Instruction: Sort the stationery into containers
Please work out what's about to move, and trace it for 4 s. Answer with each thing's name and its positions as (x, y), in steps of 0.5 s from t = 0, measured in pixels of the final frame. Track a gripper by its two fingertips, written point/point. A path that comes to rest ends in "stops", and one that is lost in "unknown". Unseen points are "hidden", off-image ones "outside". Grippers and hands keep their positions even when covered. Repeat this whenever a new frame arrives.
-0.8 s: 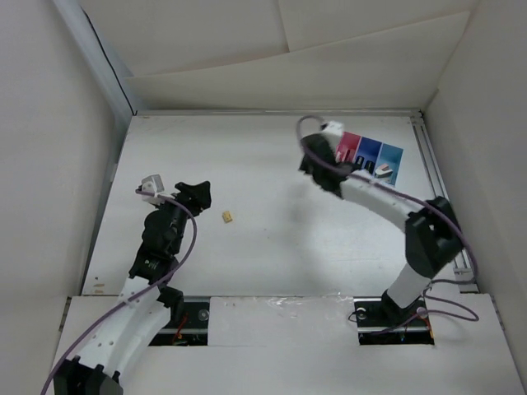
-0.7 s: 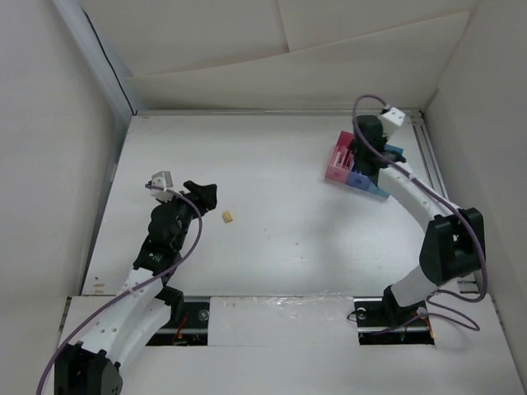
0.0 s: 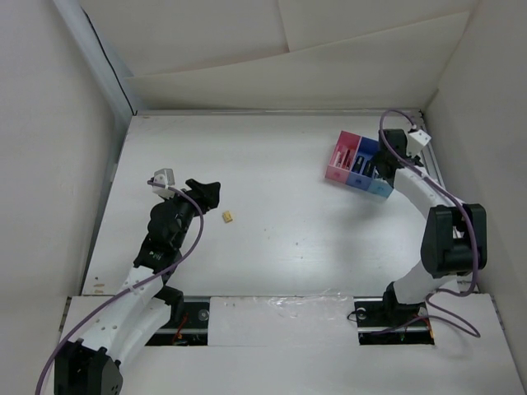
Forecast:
yellow eraser: (227, 216) (227, 216) hidden hidden hidden hidden hidden (383, 169) (383, 169)
left gripper: (219, 184)/(187, 181) (216, 182)/(183, 182) (195, 179)/(162, 188) (193, 179)/(159, 190) (197, 180)/(163, 189) (218, 183)/(186, 181) (223, 183)/(192, 178) (229, 182)/(199, 175) (232, 183)/(199, 176)
right gripper: (380, 176)/(385, 170) (296, 185)/(304, 182) (229, 228)/(228, 210) (227, 222)/(228, 213) (255, 215)/(256, 207) (372, 172)/(377, 168) (373, 174)/(379, 169) (335, 171)/(348, 173) (303, 194)/(322, 198)

